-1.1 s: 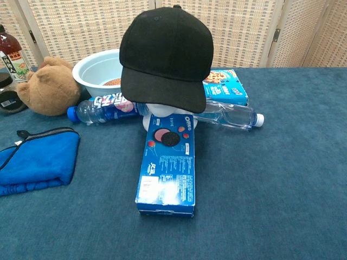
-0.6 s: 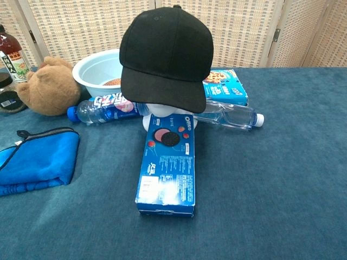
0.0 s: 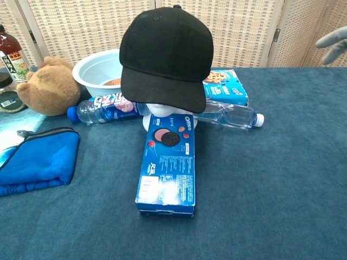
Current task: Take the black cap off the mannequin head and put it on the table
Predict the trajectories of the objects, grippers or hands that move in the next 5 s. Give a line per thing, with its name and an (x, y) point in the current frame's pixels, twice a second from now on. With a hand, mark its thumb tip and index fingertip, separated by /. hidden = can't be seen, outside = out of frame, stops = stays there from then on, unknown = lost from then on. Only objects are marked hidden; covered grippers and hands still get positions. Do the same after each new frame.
black baseball cap: (166, 59) (166, 59) (166, 59) (165, 59) (164, 58) (165, 54) (166, 48) (166, 37) (168, 29) (168, 20) (179, 11)
five-fingered robot hand: (346, 97)/(317, 45) (277, 109)/(247, 59) (229, 113)/(197, 65) (203, 118)/(170, 73) (183, 117)/(150, 72) (173, 107)/(145, 68) (171, 81)/(162, 71) (174, 53)/(169, 48) (178, 25)/(175, 19) (178, 8)/(177, 0) outside

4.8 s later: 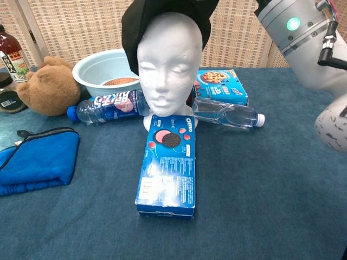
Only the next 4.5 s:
black baseball cap: (170, 13) (193, 8) (227, 8) (280, 24) (304, 57) (300, 79) (294, 91) (293, 103) (293, 106) (293, 106)
five-fingered robot hand: outside outside outside outside (331, 24)/(332, 10) (317, 62)/(317, 53) (316, 102)/(305, 75) (323, 134)/(302, 80) outside outside

